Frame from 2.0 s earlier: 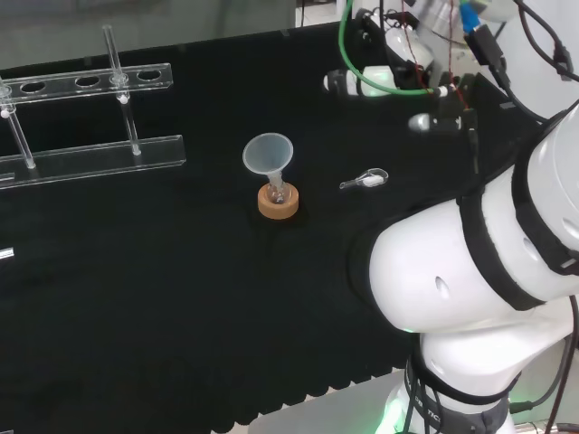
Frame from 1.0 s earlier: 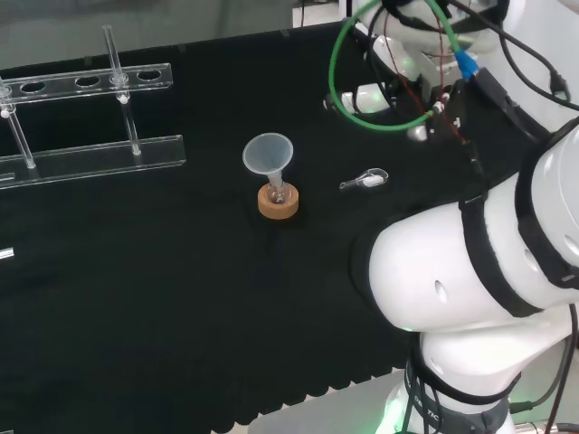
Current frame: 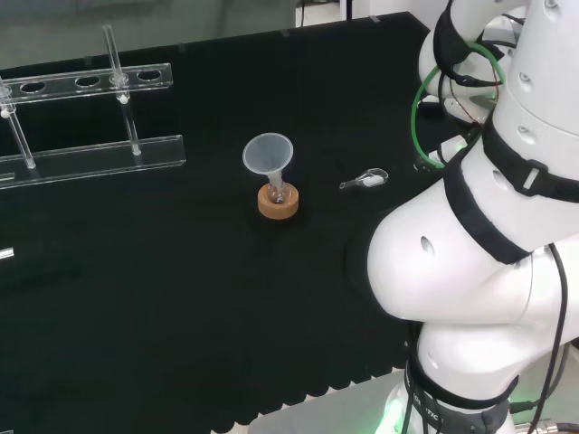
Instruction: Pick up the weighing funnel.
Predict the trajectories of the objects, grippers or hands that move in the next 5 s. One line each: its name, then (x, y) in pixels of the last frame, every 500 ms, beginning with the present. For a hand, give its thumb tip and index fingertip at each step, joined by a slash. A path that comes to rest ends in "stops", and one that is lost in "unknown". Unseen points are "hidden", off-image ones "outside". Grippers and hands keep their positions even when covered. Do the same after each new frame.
white and black robot hand: (416, 166)/(423, 118) (410, 168)/(415, 120) (385, 167)/(385, 123) (344, 176)/(349, 134) (365, 176)/(367, 135) (384, 179)/(385, 138) (359, 182)/(362, 141) (360, 185)/(363, 145) (372, 189)/(375, 149) (367, 191)/(371, 152) (358, 191)/(364, 155)

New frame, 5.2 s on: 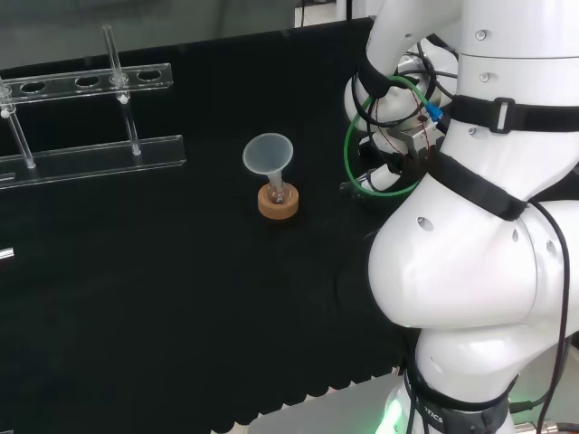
white and black robot hand: (356, 192)/(362, 156) (361, 192)/(368, 159) (365, 192)/(372, 162) (363, 191)/(370, 162) (365, 191)/(371, 165) (357, 191)/(364, 165) (362, 190)/(367, 163) (370, 189)/(372, 160) (365, 190)/(368, 161) (358, 190)/(362, 162) (354, 191)/(359, 164)

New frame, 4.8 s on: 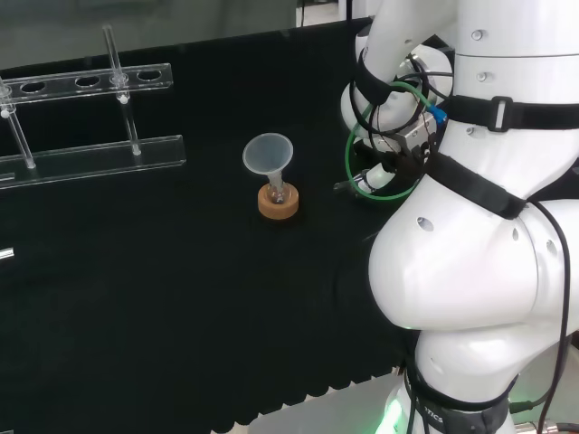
small glass weighing funnel: (360, 179) (360, 179) (359, 180) (360, 180) (361, 179) (363, 176) (365, 168) (368, 146) (369, 105) (358, 79) (344, 73)
white and black robot hand: (354, 191)/(358, 163) (354, 192)/(360, 166) (353, 193)/(362, 169) (354, 194)/(365, 169) (356, 195)/(368, 170) (359, 191)/(371, 167) (365, 182)/(374, 159) (371, 159)/(378, 137) (374, 119)/(380, 95) (365, 93)/(371, 68) (351, 89)/(357, 61)

